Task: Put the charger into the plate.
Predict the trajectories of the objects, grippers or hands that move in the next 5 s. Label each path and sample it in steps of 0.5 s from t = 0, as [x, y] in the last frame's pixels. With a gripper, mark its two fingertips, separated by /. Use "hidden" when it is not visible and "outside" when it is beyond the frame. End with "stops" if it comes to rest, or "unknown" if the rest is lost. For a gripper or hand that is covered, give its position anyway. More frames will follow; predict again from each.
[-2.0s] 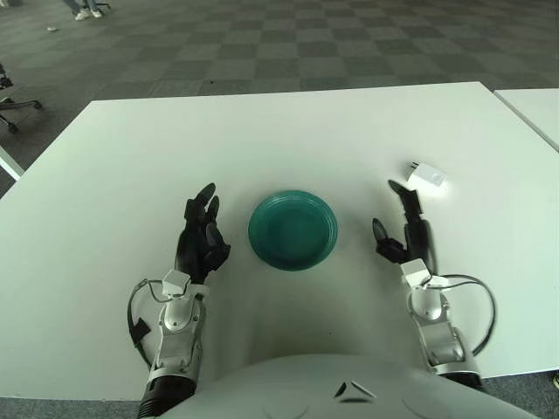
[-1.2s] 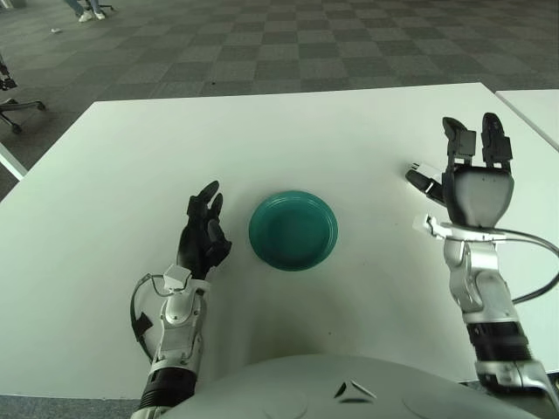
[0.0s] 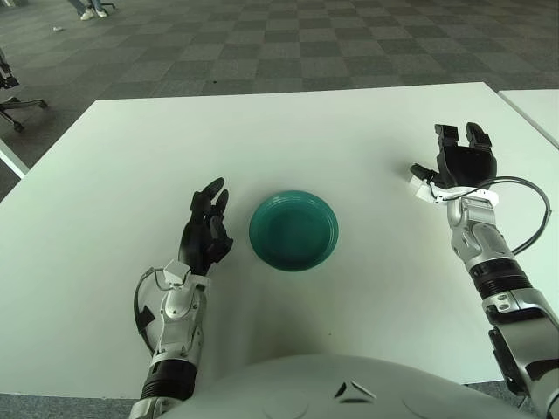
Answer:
white charger: [428, 176] [428, 176] [428, 176] [428, 176] [428, 176] [424, 177] [420, 177] [418, 177] [418, 177] [421, 170] [410, 153]
right gripper: [411, 167]/[438, 127] [411, 173]/[433, 131] [411, 178]/[427, 136] [419, 187]/[431, 148] [421, 189]/[431, 153] [416, 191]/[427, 156] [411, 192]/[423, 160] [407, 192]/[420, 162] [406, 191]/[420, 161] [410, 186]/[423, 153] [398, 172]/[410, 134]

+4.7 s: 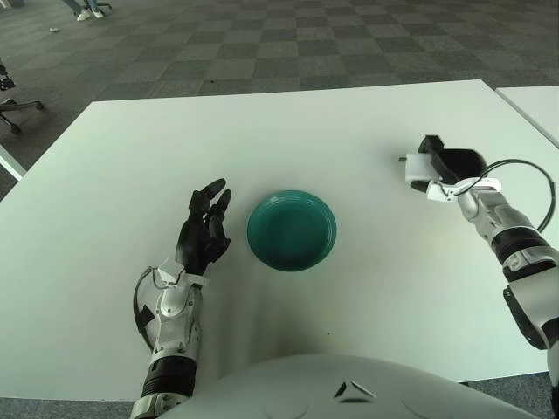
white charger: [422, 167] [402, 143] [379, 129] [348, 150] [322, 175] [310, 204] [304, 221] [300, 232] [297, 236] [295, 235] [293, 233]
left gripper: [214, 216]/[224, 180] [215, 216]/[226, 180] [218, 215]/[228, 179] [225, 209]/[232, 175] [232, 201]/[238, 168] [234, 196]/[237, 163] [232, 195]/[232, 162] [230, 193]/[228, 162] [230, 193]/[229, 161] [233, 193]/[233, 160] [235, 193]/[236, 159]
right gripper: [411, 184]/[424, 149] [389, 164]/[401, 124] [366, 152]/[377, 107] [342, 173]/[343, 129] [321, 198]/[313, 155] [312, 225]/[299, 183] [309, 240]/[293, 198] [307, 251]/[288, 208] [305, 251]/[283, 205] [302, 244]/[279, 194] [299, 237]/[275, 182]

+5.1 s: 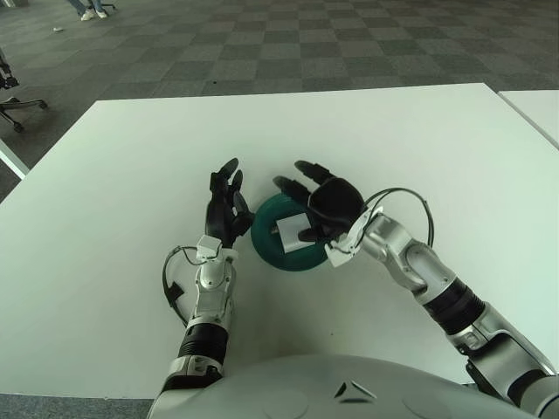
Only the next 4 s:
left gripper: [236, 193]/[237, 159] [236, 193]/[237, 159] [235, 193]/[237, 160] [234, 195]/[237, 163] [232, 198]/[236, 166] [228, 200]/[234, 168] [224, 203]/[231, 170] [221, 202]/[224, 169] [217, 202]/[216, 168]
right gripper: [299, 236]/[274, 180] [327, 186]/[312, 139] [353, 177]/[336, 144] [372, 188]/[350, 160] [376, 188]/[361, 159] [375, 182]/[367, 153] [371, 175]/[371, 147] [357, 172]/[363, 142] [347, 171]/[356, 139]

